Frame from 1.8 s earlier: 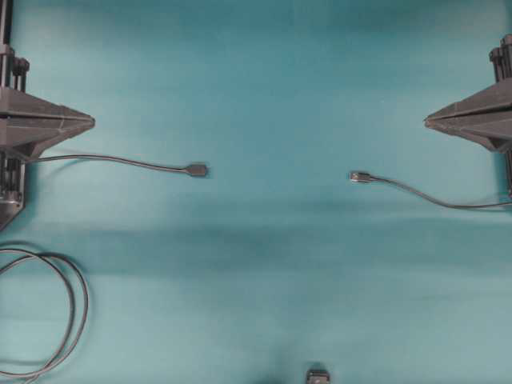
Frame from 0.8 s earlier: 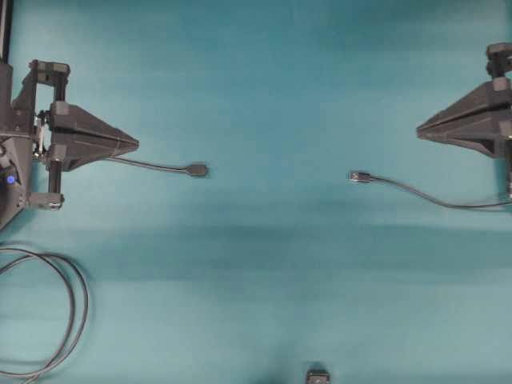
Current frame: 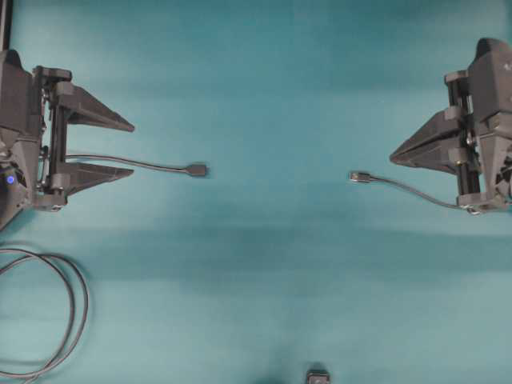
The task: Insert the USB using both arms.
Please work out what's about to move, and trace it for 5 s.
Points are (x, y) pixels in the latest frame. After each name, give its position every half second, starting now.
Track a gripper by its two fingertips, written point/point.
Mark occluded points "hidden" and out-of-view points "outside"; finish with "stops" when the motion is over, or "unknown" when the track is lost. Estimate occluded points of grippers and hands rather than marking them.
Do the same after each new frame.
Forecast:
robot's left gripper: (114, 136)/(110, 191) (125, 142)/(122, 194) (122, 138)/(121, 189) (137, 147)/(135, 194) (161, 152)/(160, 197) (180, 155)/(179, 198) (191, 156)/(190, 199) (192, 156)/(191, 199) (192, 156)/(191, 199) (190, 165)/(188, 205) (193, 173)/(191, 201)
robot's right gripper: (384, 172)/(384, 167) (375, 193)/(375, 146) (374, 191)/(378, 150) (366, 197)/(370, 158) (358, 200)/(362, 166) (349, 203)/(353, 169) (350, 205)/(354, 173) (347, 200)/(350, 179) (348, 202)/(350, 185) (347, 202)/(349, 186) (347, 205)/(348, 188)

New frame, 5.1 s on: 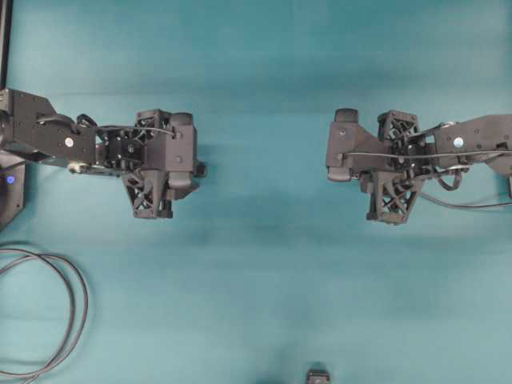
black female USB cable connector: (196, 170) hidden hidden hidden hidden (192, 191) (225, 182) (245, 167) (264, 159) (271, 160) (272, 161)
male USB cable plug with metal tip: (362, 177) hidden hidden hidden hidden (371, 96) (361, 101) (338, 121) (324, 132) (313, 136) (301, 142)
robot's left gripper: (194, 174)/(192, 201) (196, 181)/(195, 196) (194, 182)/(194, 194) (178, 176)/(178, 188) (162, 180)/(163, 192) (169, 209)/(165, 212) (222, 188)/(218, 187) (235, 181)/(232, 180) (259, 172)/(257, 170) (264, 174)/(262, 173) (265, 175)/(263, 173)
robot's right gripper: (346, 206)/(348, 189) (344, 206)/(345, 189) (344, 205)/(344, 192) (361, 178)/(360, 164) (369, 144)/(367, 129) (371, 100)/(373, 86) (352, 138)/(351, 128) (333, 145)/(332, 137) (319, 158)/(317, 151) (312, 158)/(310, 151) (297, 166)/(294, 160)

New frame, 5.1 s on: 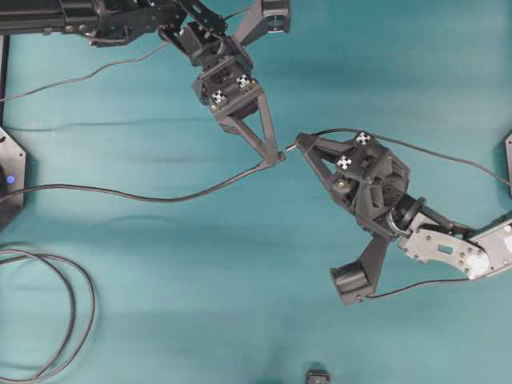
black female USB cable connector: (272, 161) (274, 161) (275, 162) (275, 162) (274, 162) (274, 164) (275, 167) (280, 166) (283, 167) (285, 164) (289, 160)
male USB cable plug with metal tip: (298, 144) (296, 146) (297, 148) (299, 151) (300, 153) (300, 155) (300, 156) (302, 157) (303, 158) (303, 156) (307, 153)
robot's left gripper: (265, 174)/(263, 173) (267, 174)/(266, 173) (269, 174)/(268, 173) (269, 174)/(268, 173) (268, 175)/(267, 174) (268, 177)/(267, 177) (270, 179)/(269, 179) (279, 177)/(278, 176) (283, 176)/(282, 176) (287, 173)/(286, 172) (289, 168)/(288, 167)
robot's right gripper: (295, 167)/(292, 161) (294, 169)/(291, 162) (294, 173)/(291, 167) (295, 177)/(292, 171) (296, 179)/(293, 173) (296, 179)/(293, 174) (294, 183)/(291, 177) (294, 184)/(290, 179) (288, 194)/(285, 189) (291, 189)/(288, 183) (295, 187)/(292, 172)

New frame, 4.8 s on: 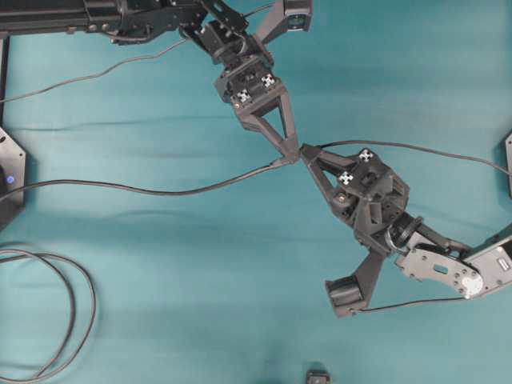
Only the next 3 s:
black female USB cable connector: (287, 159) (290, 161) (287, 154) (278, 149) (278, 165) (279, 166) (278, 171)
male USB cable plug with metal tip: (306, 153) (309, 153) (305, 146) (295, 144) (297, 163) (297, 164) (297, 170)
robot's left gripper: (288, 169)/(288, 168) (289, 171)/(289, 170) (286, 153)/(287, 156) (282, 153)/(282, 161) (292, 172)/(292, 182) (291, 161)/(291, 196) (283, 142)/(283, 183)
robot's right gripper: (295, 183)/(292, 177) (296, 191)/(292, 169) (324, 209)/(336, 172) (356, 202)/(384, 148) (368, 171)/(399, 120) (367, 167)/(399, 116) (371, 165)/(399, 114)

